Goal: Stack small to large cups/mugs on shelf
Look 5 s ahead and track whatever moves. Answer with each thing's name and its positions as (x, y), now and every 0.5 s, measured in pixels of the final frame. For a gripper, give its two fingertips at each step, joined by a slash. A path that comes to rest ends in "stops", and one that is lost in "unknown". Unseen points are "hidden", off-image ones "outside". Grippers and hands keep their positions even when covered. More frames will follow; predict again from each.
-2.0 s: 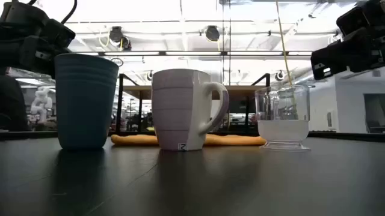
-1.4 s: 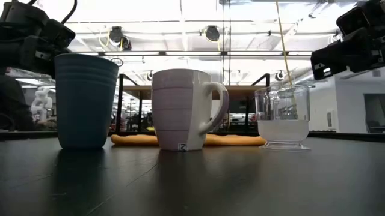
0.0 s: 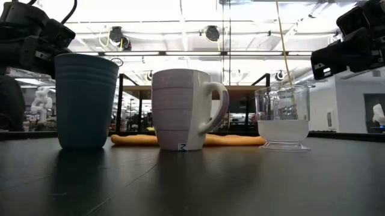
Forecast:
left gripper: (103, 73)/(101, 73) (103, 73)/(101, 73) (103, 73)/(101, 73) (103, 73)/(101, 73) (103, 73)/(101, 73) (103, 73)/(101, 73) (103, 73)/(101, 73) (105, 67)/(103, 66) (106, 54)/(105, 53) (101, 41)/(100, 39) (100, 35)/(99, 33)
right gripper: (311, 58)/(313, 55) (311, 58)/(313, 55) (311, 58)/(313, 55) (311, 58)/(313, 55) (311, 58)/(313, 55) (311, 58)/(313, 55) (311, 58)/(313, 55) (311, 51)/(312, 48) (311, 49)/(312, 47) stops

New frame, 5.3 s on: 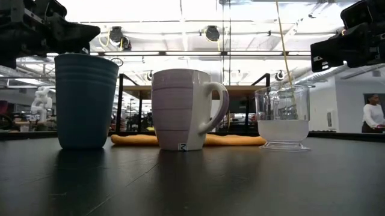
left gripper: (100, 31)/(99, 29) (98, 9)/(96, 7) (97, 0)/(96, 0) (96, 0)/(94, 0) outside outside outside outside outside outside (101, 10)/(95, 4)

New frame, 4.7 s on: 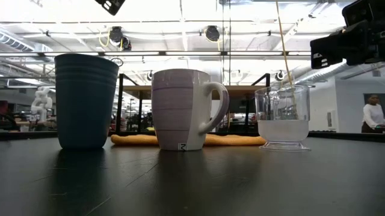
left gripper: outside (101, 10)/(95, 4) (100, 13)/(95, 7) (100, 18)/(94, 12) (100, 24)/(92, 17) (100, 31)/(91, 22) (105, 34)/(87, 17) (103, 50)/(84, 31) (109, 54)/(89, 36) (115, 58)/(94, 40) (113, 70)/(91, 55)

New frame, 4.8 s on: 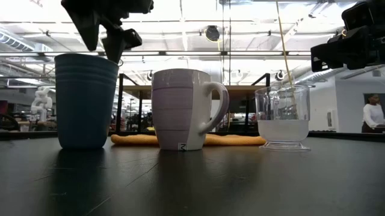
left gripper: (114, 66)/(91, 50) (113, 75)/(91, 62) (114, 76)/(91, 62) (116, 76)/(92, 63) (117, 76)/(94, 63) (117, 76)/(94, 64) (115, 86)/(91, 75) (116, 87)/(93, 76) (119, 84)/(95, 72) (119, 84)/(95, 72) (116, 83)/(100, 74)

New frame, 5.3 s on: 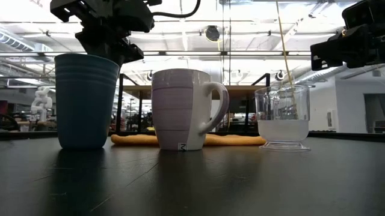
blue ribbed plastic cup: (86, 100) (86, 100) (87, 93) (89, 80) (91, 67) (97, 47) (102, 40) (82, 33) (71, 23) (60, 14) (48, 11)
left gripper: (112, 80)/(106, 77) (112, 80)/(106, 77) (113, 74)/(108, 71) (115, 63)/(110, 59) (117, 52)/(111, 47) (120, 34)/(114, 29) (117, 25)/(111, 21) (93, 19)/(88, 16) outside outside outside

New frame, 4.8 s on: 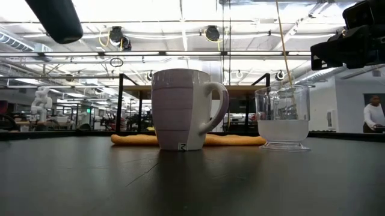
blue ribbed plastic cup: (54, 8) (41, 16) (35, 20) (51, 29) (75, 56) (87, 47) (98, 37) (111, 45) (116, 51) (125, 67) (128, 53)
left gripper: outside outside outside (40, 16)/(36, 10) (61, 45)/(59, 40) (70, 39)/(69, 34) (78, 34)/(79, 29) (92, 42)/(93, 38) (98, 49)/(99, 45) (106, 64)/(108, 60) (110, 55)/(112, 50)

